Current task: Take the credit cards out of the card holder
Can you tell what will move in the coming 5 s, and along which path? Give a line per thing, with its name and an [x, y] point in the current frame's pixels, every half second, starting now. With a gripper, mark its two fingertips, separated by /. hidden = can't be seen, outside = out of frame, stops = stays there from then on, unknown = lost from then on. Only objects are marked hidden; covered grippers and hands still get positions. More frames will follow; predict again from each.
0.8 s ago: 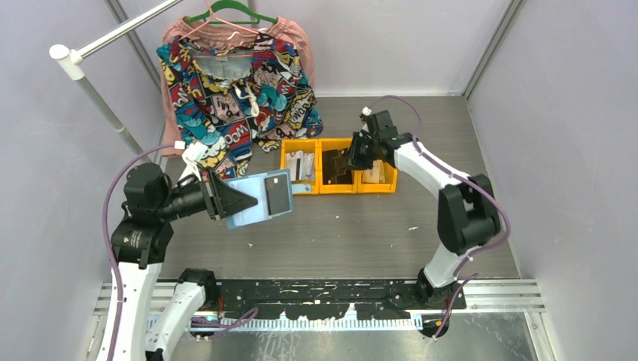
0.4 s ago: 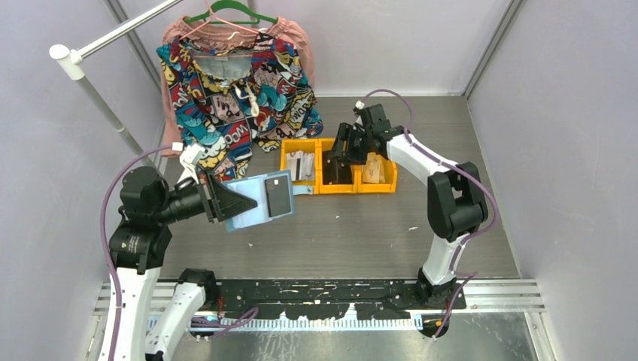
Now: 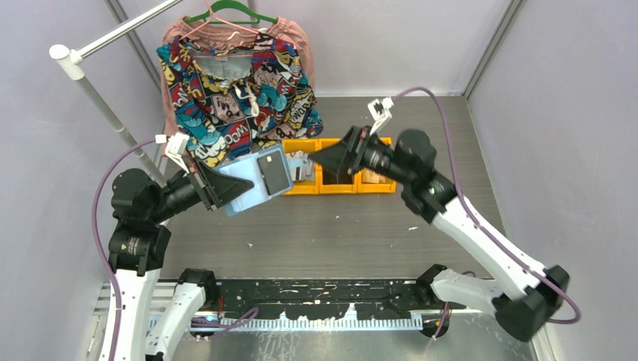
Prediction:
light blue card holder: [254, 179] [251, 170] [251, 167] [253, 183] [252, 214] [252, 224] [251, 204] [250, 194] [249, 188] stops
black credit card: [273, 173] [269, 160] [267, 155] [265, 167] [258, 197] [252, 209] [247, 189] [243, 179] [240, 174] stops
robot's left gripper: [251, 179]/[252, 180] [247, 169]/[248, 169] [246, 169]/[247, 169] [243, 177]/[248, 182] [253, 195]/[255, 201] [258, 214]/[258, 215] [247, 181]/[248, 181] [244, 171]/[245, 171] [241, 166]/[241, 165] stops
robot's right gripper: [310, 154]/[325, 151] [263, 193]/[273, 191] [261, 176]/[263, 176] [264, 185]/[265, 185] [268, 219]/[268, 219] [266, 233]/[270, 226] [270, 186]/[279, 185] [247, 184]/[253, 188] [243, 176]/[245, 182] [245, 171]/[245, 171] [248, 178]/[248, 178]

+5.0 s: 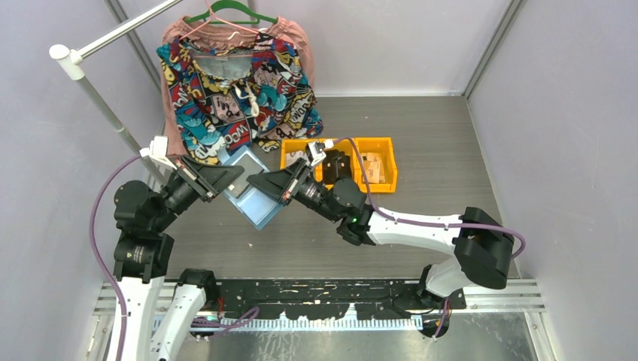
light blue card holder: [251, 186] [251, 187] [252, 188] [252, 187] [252, 189] [262, 209] [274, 215] [278, 211] stops
black credit card: [243, 174] [244, 175] [247, 178] [251, 183] [299, 164] [339, 150] [338, 163] stops
robot's left gripper: [241, 166]/[242, 165] [242, 167]/[243, 166] [243, 167]/[243, 167] [243, 167]/[244, 167] [234, 163]/[236, 163] [267, 193]/[268, 193] [283, 208]/[284, 209] [278, 187]/[289, 206] [216, 174]/[238, 182] [208, 191]/[233, 189] [209, 177]/[235, 175]
robot's right gripper: [248, 178]/[248, 178] [247, 186]/[247, 188] [249, 190]/[249, 190] [256, 195]/[256, 195] [293, 183]/[293, 183] [345, 154]/[345, 154] [335, 164]/[337, 165] [330, 152]/[356, 155] [407, 149]/[437, 161] [447, 176]/[471, 195] [423, 173]/[448, 186]

